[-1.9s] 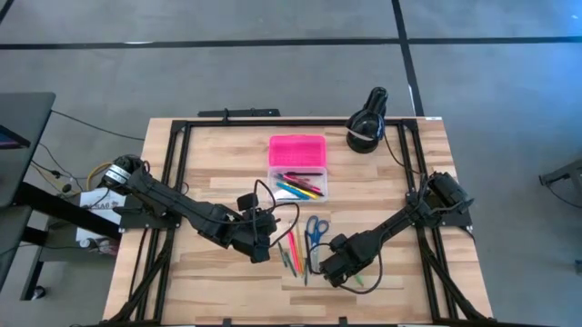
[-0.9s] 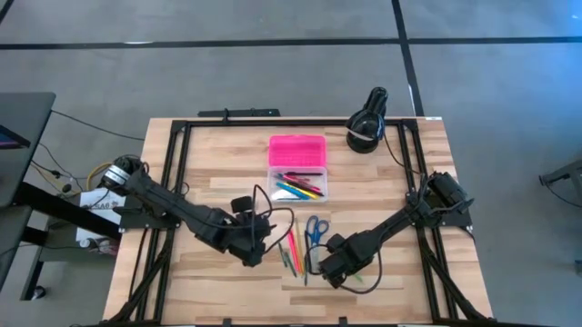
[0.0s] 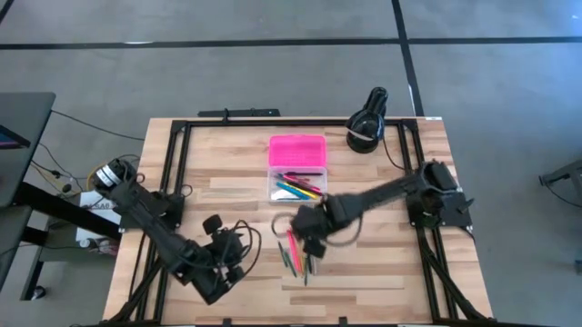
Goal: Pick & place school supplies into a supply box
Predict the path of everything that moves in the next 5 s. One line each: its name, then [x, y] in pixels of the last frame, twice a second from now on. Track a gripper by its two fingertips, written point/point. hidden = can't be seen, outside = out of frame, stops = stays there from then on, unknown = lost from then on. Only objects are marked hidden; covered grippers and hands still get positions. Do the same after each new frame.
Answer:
robot's left gripper: [244, 235]/[248, 244] [237, 246]/[242, 255] [235, 245]/[240, 254] [237, 241]/[243, 249] [238, 240]/[243, 249] [251, 237]/[254, 247] [269, 238]/[267, 249] [281, 246]/[277, 255] [285, 251]/[281, 259] stops
robot's right gripper: [316, 228]/[317, 228] [300, 184]/[300, 183] [297, 176]/[297, 176] [305, 180]/[305, 179] [303, 182]/[306, 177] [297, 196]/[299, 189] [307, 218]/[309, 210] [333, 234]/[337, 226] [351, 239]/[356, 232] stops

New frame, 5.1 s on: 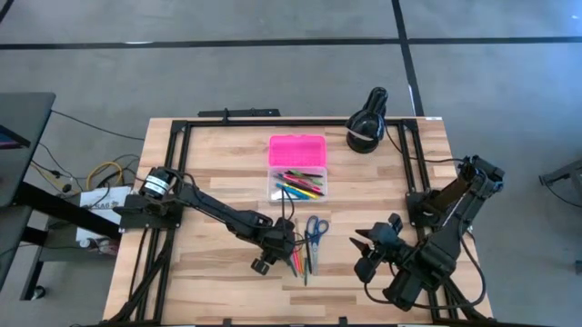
dark green crayon: [285, 254] [285, 254] hidden hidden hidden hidden hidden hidden hidden hidden [294, 183]
robot's left gripper: [285, 250]/[280, 258] [277, 253]/[275, 256] [266, 254]/[266, 256] [263, 254]/[262, 256] [259, 255]/[259, 257] [260, 245]/[259, 246] [275, 216]/[275, 217] [285, 183]/[285, 183] [285, 172]/[286, 180] [289, 188]/[289, 198] [266, 205]/[268, 216]
robot's right gripper: [351, 238]/[355, 232] [351, 238]/[355, 231] [351, 238]/[356, 231] [349, 231]/[354, 225] [348, 230]/[353, 223] [348, 230]/[353, 223] [347, 232]/[352, 226] [344, 236]/[349, 230] [344, 236]/[349, 230] [338, 241]/[344, 236] [324, 233]/[329, 229]

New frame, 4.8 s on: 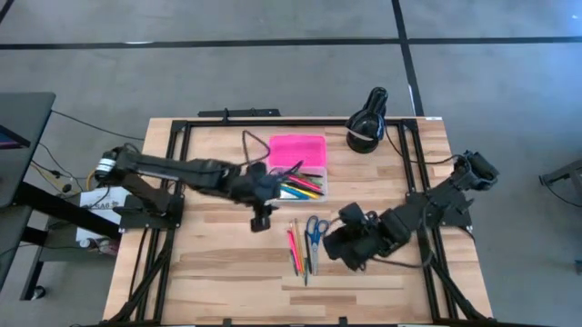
teal crayon: [294, 263] [294, 263] [294, 263] [294, 263] [293, 263] [288, 264] [282, 264] stops
blue-handled scissors: [316, 241] [316, 241] [316, 241] [316, 241] [315, 241] [318, 245] [332, 253] [339, 255] stops
robot's left gripper: [278, 196]/[279, 207] [250, 215]/[253, 226] [242, 224]/[246, 234] stops
robot's right gripper: [333, 233]/[339, 229] [312, 231]/[317, 226] [310, 238]/[315, 233] [309, 234]/[314, 230] [314, 228]/[320, 224] [315, 232]/[320, 229] [329, 245]/[333, 240] [333, 249]/[338, 243] stops

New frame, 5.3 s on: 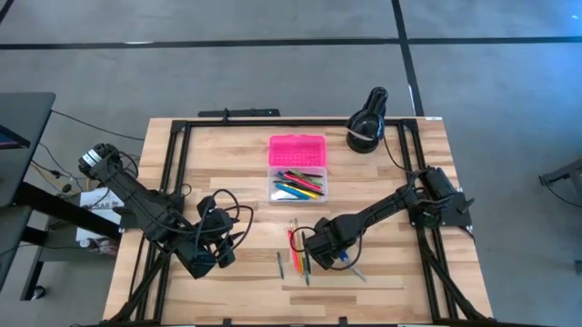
blue-handled scissors: [342, 256] [342, 256] [343, 255] [343, 255] [342, 255] [340, 251] hidden hidden hidden hidden [295, 191]
robot's right gripper: [334, 250]/[339, 245] [333, 249]/[337, 244] [333, 249]/[336, 245] [333, 248]/[336, 244] [333, 248]/[336, 244] [331, 248]/[333, 244] [312, 219]/[314, 215] [297, 182]/[299, 178] [286, 168]/[288, 165] [286, 174]/[288, 169] [285, 182]/[286, 175]

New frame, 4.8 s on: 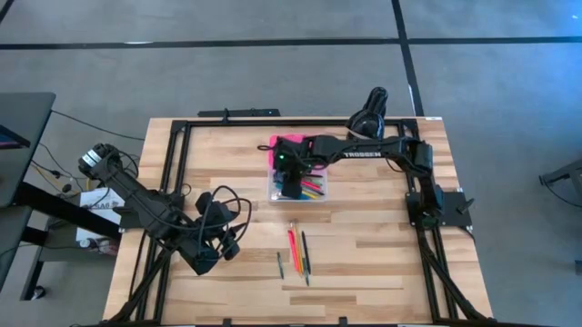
robot's left gripper: [240, 213]/[246, 223] [240, 214]/[246, 224] [246, 229]/[249, 240] [259, 249]/[256, 260] [276, 254]/[270, 263] [281, 257]/[274, 264] [282, 257]/[275, 265] [283, 256]/[276, 263] [285, 256]/[279, 264] [286, 255]/[280, 263] [283, 260]/[276, 267]
robot's right gripper: [285, 180]/[286, 174] [284, 185]/[286, 179] [292, 215]/[294, 208] [309, 227]/[313, 221] [339, 235]/[344, 229] [347, 255]/[352, 248] [336, 267]/[339, 257] [338, 273]/[335, 260] [340, 277]/[333, 265] [341, 227]/[337, 217] [348, 221]/[346, 213]

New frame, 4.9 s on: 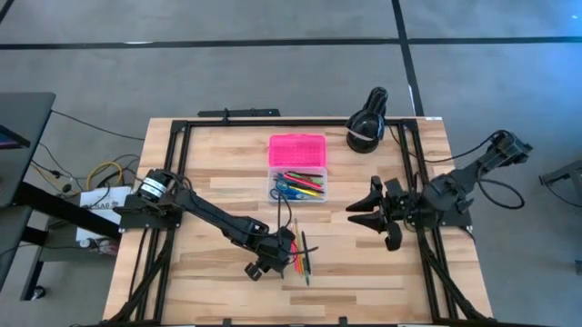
robot's left gripper: [284, 259]/[277, 266] [278, 261]/[273, 266] [271, 264]/[269, 266] [269, 264]/[268, 266] [269, 264]/[269, 266] [269, 263]/[269, 265] [269, 262]/[269, 264] [269, 262]/[269, 263] [262, 246]/[262, 246] [274, 200]/[275, 201] [284, 177]/[284, 178]
robot's right gripper: [347, 218]/[345, 210] [351, 222]/[350, 214] [344, 223]/[345, 215] [346, 224]/[347, 217] [345, 225]/[345, 218] [341, 233]/[339, 225] [349, 215]/[346, 207] [353, 219]/[350, 212] [351, 217]/[349, 210] [345, 215]/[344, 209] [335, 220]/[335, 214]

